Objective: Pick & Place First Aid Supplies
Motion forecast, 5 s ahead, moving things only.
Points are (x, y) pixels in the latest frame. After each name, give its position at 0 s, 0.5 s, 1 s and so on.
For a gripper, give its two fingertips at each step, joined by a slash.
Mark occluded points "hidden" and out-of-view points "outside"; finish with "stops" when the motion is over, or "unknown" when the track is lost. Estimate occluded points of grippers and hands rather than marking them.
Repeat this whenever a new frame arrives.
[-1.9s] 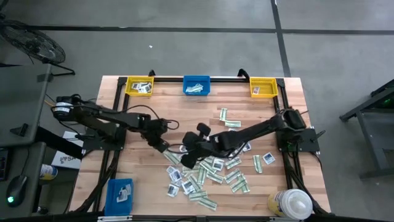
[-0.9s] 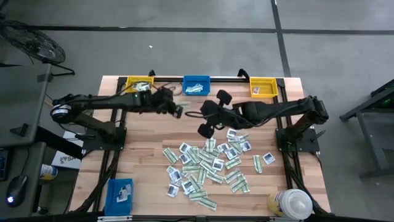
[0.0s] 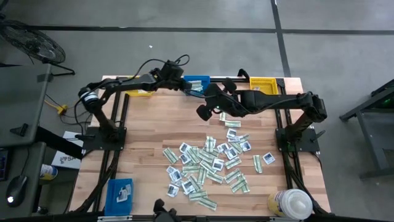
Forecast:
robot's left gripper: (189, 84)/(189, 84) (193, 84)/(193, 84) (189, 87)/(192, 89) (176, 104)/(179, 107) (167, 123)/(170, 126) (160, 139)/(163, 142) (160, 147)/(161, 149) stops
robot's right gripper: (206, 93)/(206, 93) (207, 91)/(207, 91) (207, 93)/(207, 93) (204, 100)/(204, 100) (203, 118)/(203, 118) (187, 139)/(187, 139) (177, 157)/(177, 157) (174, 162)/(174, 162) (175, 158)/(175, 158) (175, 158)/(175, 158) (176, 162)/(176, 162)

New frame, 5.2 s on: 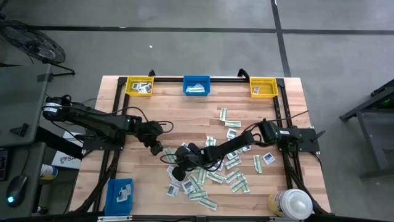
green-and-white bandage strip: (171, 156) (171, 156) (171, 156) (171, 156) (174, 155) (180, 148) (186, 131) (194, 100) (197, 90) (198, 84) (198, 87)
robot's left gripper: (161, 149)/(163, 151) (164, 148)/(166, 150) (166, 153)/(168, 155) (167, 154)/(167, 154) (167, 154)/(167, 154) (178, 150)/(178, 150) (183, 128)/(183, 128) (191, 100)/(191, 100) (193, 89)/(193, 89) (195, 84)/(195, 84) (189, 84)/(193, 84)
robot's right gripper: (177, 162)/(177, 162) (177, 162)/(177, 162) (177, 163)/(177, 163) (177, 164)/(177, 164) (178, 155)/(178, 155) (191, 132)/(191, 132) (204, 121)/(204, 121) (207, 108)/(207, 108) (209, 99)/(209, 99) (210, 95)/(210, 95) (210, 96)/(210, 96)

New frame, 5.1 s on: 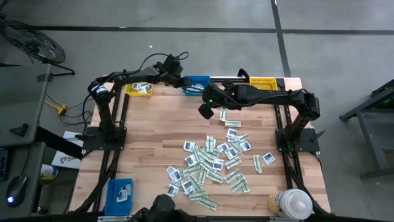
robot's left gripper: (187, 85)/(191, 85) (180, 103)/(183, 105) (177, 129)/(180, 130) (175, 141)/(179, 143) (177, 146)/(180, 147) (177, 146)/(180, 148) (178, 146)/(182, 146) (181, 149)/(185, 149) (183, 146)/(187, 146) stops
robot's right gripper: (209, 97)/(209, 97) (201, 120)/(201, 120) (196, 140)/(196, 140) (194, 146)/(194, 146) stops

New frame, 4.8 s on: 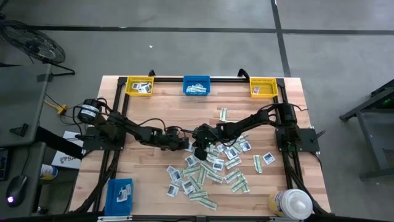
square blue-and-white wipe packet: (190, 146) (191, 147) (181, 135) (165, 112) (148, 87) (149, 84) (150, 82) hidden hidden (146, 89) (146, 89)
robot's left gripper: (185, 146)/(185, 146) (185, 147)/(185, 147) (178, 134)/(178, 134) (156, 110)/(156, 110) (146, 89)/(146, 89) (142, 85)/(142, 85) (144, 86)/(145, 86) (147, 87)/(150, 86) (160, 106)/(163, 106) (166, 131)/(169, 132) (170, 139)/(172, 141)
robot's right gripper: (194, 146)/(194, 146) (194, 141)/(194, 141) (199, 122)/(199, 122) (201, 113)/(201, 112) (203, 105)/(203, 105) (204, 104)/(204, 104) (204, 106)/(204, 106) (205, 110)/(205, 110) (204, 127)/(204, 127) (197, 142)/(197, 142) (197, 154)/(197, 154)

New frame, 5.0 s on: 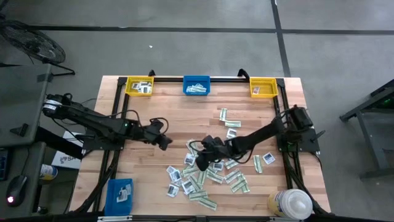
robot's left gripper: (170, 139)/(172, 141) (178, 143)/(180, 145) (180, 144)/(182, 145) (180, 143)/(182, 145) (182, 142)/(184, 143) (188, 142)/(190, 142) (189, 141)/(191, 142) (189, 140)/(191, 141) (189, 140)/(191, 141) (189, 141)/(192, 142) (193, 142)/(195, 143)

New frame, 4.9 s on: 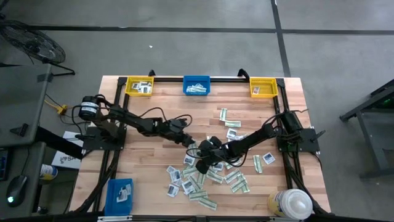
green-and-white bandage strip: (193, 147) (194, 147) (194, 147) (194, 146) (195, 123) (197, 97) (199, 86) stops
robot's left gripper: (193, 141)/(195, 142) (193, 144)/(195, 145) (193, 144)/(194, 144) (194, 144)/(194, 144) (195, 118)/(195, 118) (192, 89)/(192, 89) (194, 79)/(194, 79) (195, 81)/(196, 81) (191, 85)/(195, 85) (188, 80)/(192, 81) (187, 85)/(191, 87)
robot's right gripper: (198, 154)/(198, 154) (198, 155)/(198, 155) (198, 155)/(198, 155) (200, 147)/(200, 147) (208, 128)/(208, 128) (211, 117)/(211, 117) (213, 106)/(213, 106) (216, 101)/(216, 101) (225, 100)/(225, 100) (227, 103)/(227, 103) (225, 114)/(225, 114)

